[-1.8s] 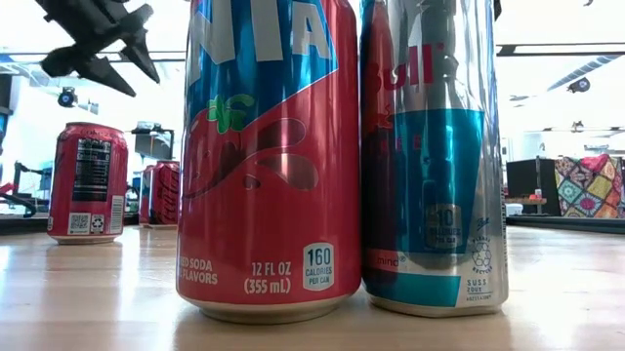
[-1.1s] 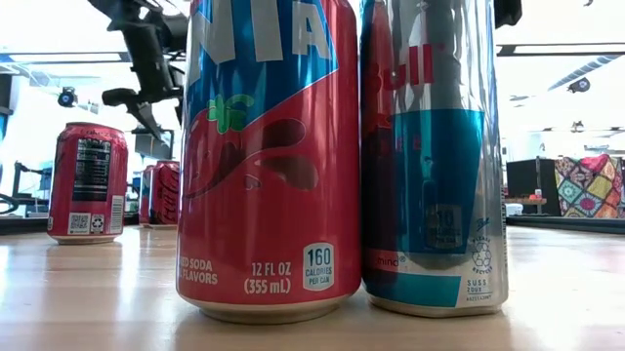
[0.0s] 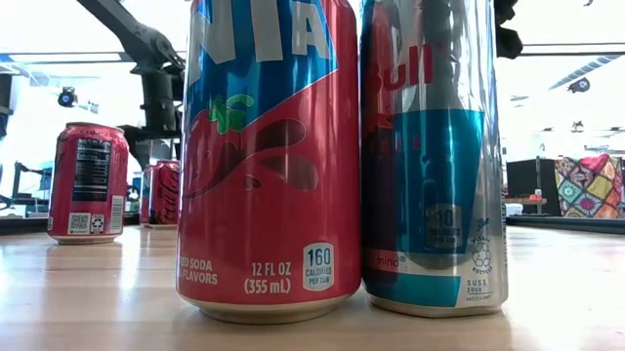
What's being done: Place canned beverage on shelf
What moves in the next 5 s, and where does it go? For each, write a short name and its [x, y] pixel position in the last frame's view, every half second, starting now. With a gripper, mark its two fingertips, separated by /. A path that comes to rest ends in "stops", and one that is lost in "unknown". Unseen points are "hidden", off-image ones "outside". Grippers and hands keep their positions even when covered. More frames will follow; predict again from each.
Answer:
red Fanta can: [155, 196] [158, 185] [167, 117] hidden hidden hidden hidden hidden hidden hidden hidden
robot's left gripper: [148, 175]/[179, 174] [149, 170]/[171, 170] [160, 95]/[180, 93] [193, 45]/[212, 33] [211, 29]/[232, 14] [242, 35]/[264, 18] [243, 33]/[264, 15] [243, 23]/[263, 3] [241, 15]/outside [227, 27]/[243, 9] [214, 40]/[230, 22]
robot's right gripper: [426, 48]/[447, 73] [420, 50]/[444, 79] [405, 12]/[425, 52] outside outside outside/[349, 3] outside outside/[347, 6] outside outside/[341, 3] outside/[323, 3]

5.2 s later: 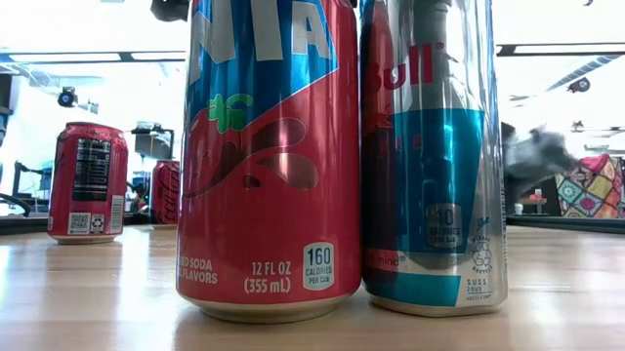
robot's left gripper: [213, 36]/[230, 16] [219, 27]/[236, 4] [238, 21]/outside [252, 24]/outside [272, 20]/outside [280, 16]/outside [291, 1]/outside outside outside outside outside
robot's right gripper: outside outside/[302, 11] outside/[302, 11] outside/[307, 17] [294, 11]/[315, 30] [297, 15]/[317, 38] [294, 7]/[312, 37] outside/[309, 24] outside/[309, 19] outside/[314, 21] outside/[316, 16]

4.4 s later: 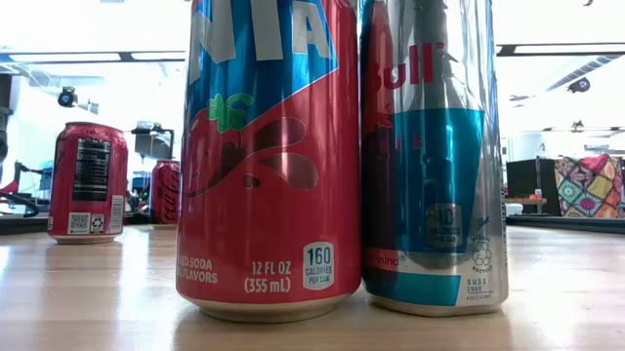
robot's right gripper: outside/[313, 23] outside/[316, 18] outside/[319, 11] outside outside outside outside outside outside outside outside

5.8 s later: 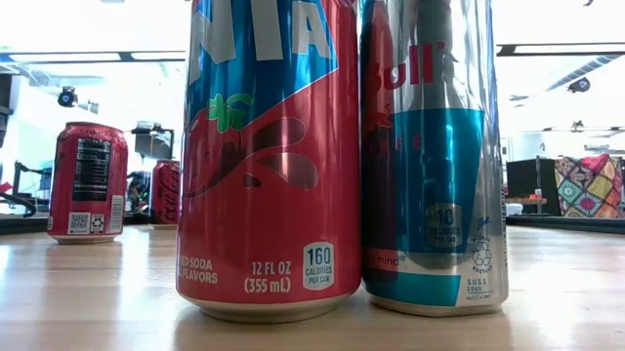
robot's left gripper: outside [306, 8]/outside [321, 62]/[333, 49] [314, 95]/[327, 85] [312, 84]/[326, 74] [320, 47]/[332, 28] [303, 61]/[316, 42] [291, 80]/[303, 61] [267, 50]/[274, 23] [267, 26]/[271, 1] [275, 78]/[280, 58]
robot's right gripper: outside/[338, 18] outside/[365, 2] outside/[397, 2] outside outside/[416, 1] outside outside outside outside outside outside

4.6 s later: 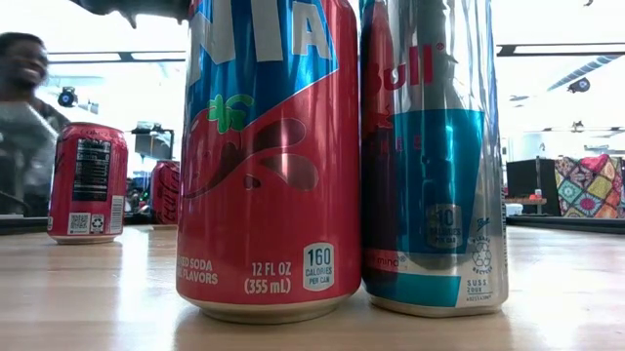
robot's left gripper: [265, 24]/[269, 0] [277, 87]/[283, 66] [291, 109]/[300, 94] [316, 122]/[323, 111] [342, 130]/[349, 121] [344, 128]/[351, 119] [326, 126]/[332, 116] [230, 88]/[233, 77] [190, 72]/[196, 45] [180, 48]/[182, 10] outside
robot's right gripper: outside outside outside outside outside outside outside [411, 6]/[431, 36] [402, 40]/[423, 77] [381, 62]/[413, 109] [331, 8]/[373, 63]

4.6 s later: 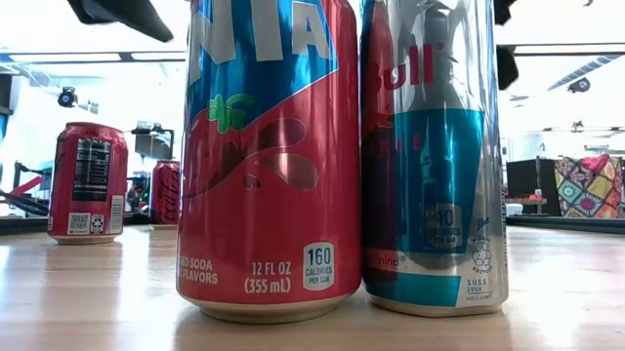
red Fanta can: [270, 154] [270, 154] [270, 154] [271, 154] [278, 153] [284, 152] [284, 155] [283, 122] [318, 65] [332, 36] [311, 22]
robot's left gripper: [165, 37]/[163, 1] outside outside [93, 5]/outside [92, 8]/outside [109, 15]/outside [116, 29]/outside [147, 25]/outside [185, 44]/[197, 26] [258, 25]/[266, 0] [273, 29]/outside
robot's right gripper: [372, 47]/[405, 96] outside/[356, 51] outside/[306, 69] outside/[309, 81] outside/[313, 90] [272, 66]/[315, 120] [224, 79]/[286, 129] [250, 96]/[294, 132] outside/[320, 32] [333, 3]/[336, 32] outside/[305, 3]

